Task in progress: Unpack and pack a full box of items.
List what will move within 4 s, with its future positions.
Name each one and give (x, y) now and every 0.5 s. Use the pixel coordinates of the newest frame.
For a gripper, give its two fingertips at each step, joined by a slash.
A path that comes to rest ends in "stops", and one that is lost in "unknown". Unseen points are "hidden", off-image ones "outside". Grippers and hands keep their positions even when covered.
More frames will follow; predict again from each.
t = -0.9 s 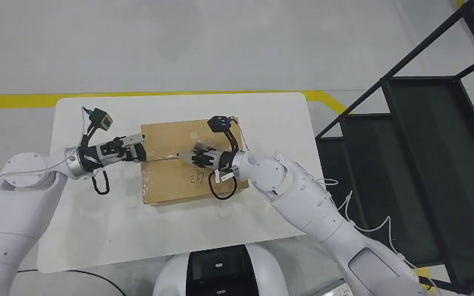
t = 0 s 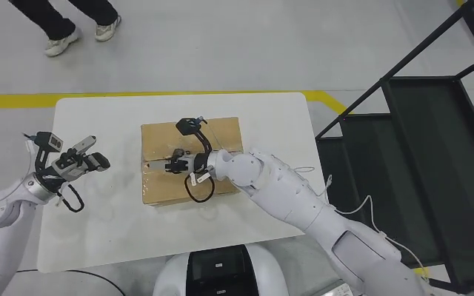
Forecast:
robot's left gripper: (109, 157)/(92, 138) (111, 160)/(95, 141) (110, 161)/(95, 142) (118, 160)/(106, 140) (107, 151)/(95, 128) (102, 154)/(90, 131) (101, 156)/(87, 133) (108, 151)/(95, 128) (112, 144)/(100, 120)
robot's right gripper: (148, 166)/(176, 157) (128, 169)/(159, 159) (115, 165)/(149, 157) (125, 150)/(154, 146) (157, 136)/(183, 143) (149, 139)/(174, 151) (137, 142)/(161, 153) (214, 111)/(217, 127) (263, 98)/(252, 114)

